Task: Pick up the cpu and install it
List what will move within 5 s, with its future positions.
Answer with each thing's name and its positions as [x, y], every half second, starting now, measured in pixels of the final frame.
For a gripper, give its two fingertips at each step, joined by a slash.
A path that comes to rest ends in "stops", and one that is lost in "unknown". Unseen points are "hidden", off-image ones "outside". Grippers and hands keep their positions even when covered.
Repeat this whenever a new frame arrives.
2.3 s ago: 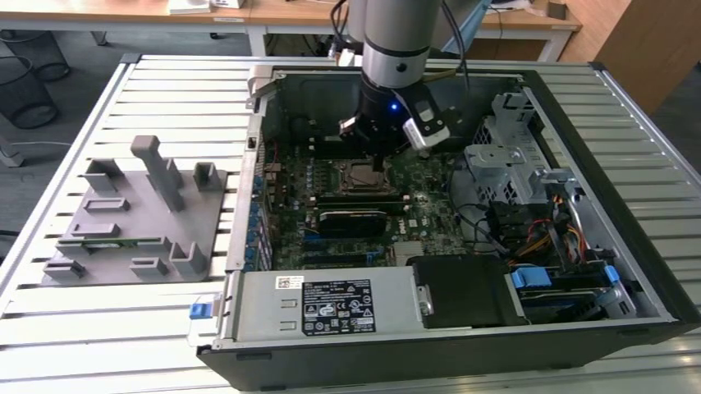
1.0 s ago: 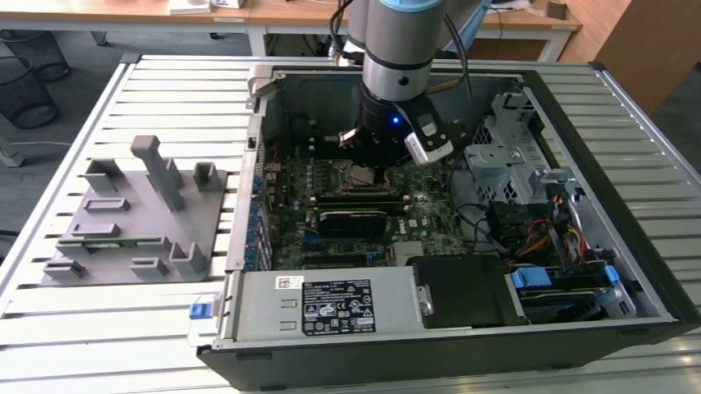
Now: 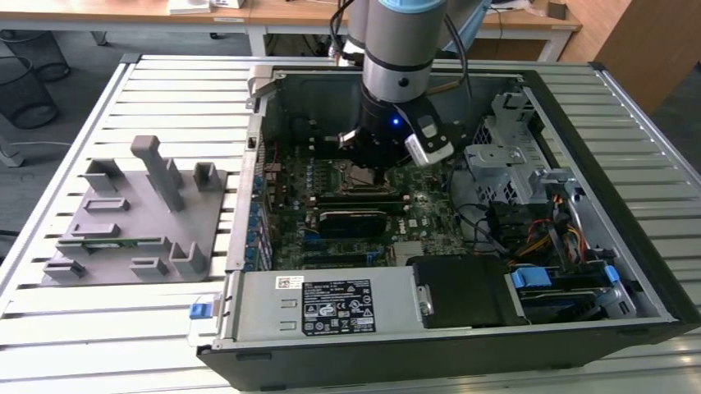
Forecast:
gripper: [376, 186]/[376, 186] [373, 188]/[373, 188] [367, 188]/[367, 188] [365, 188]/[364, 188] [364, 189]/[364, 189] [363, 190]/[363, 190] [360, 191]/[360, 191] [358, 192]/[357, 192] stops

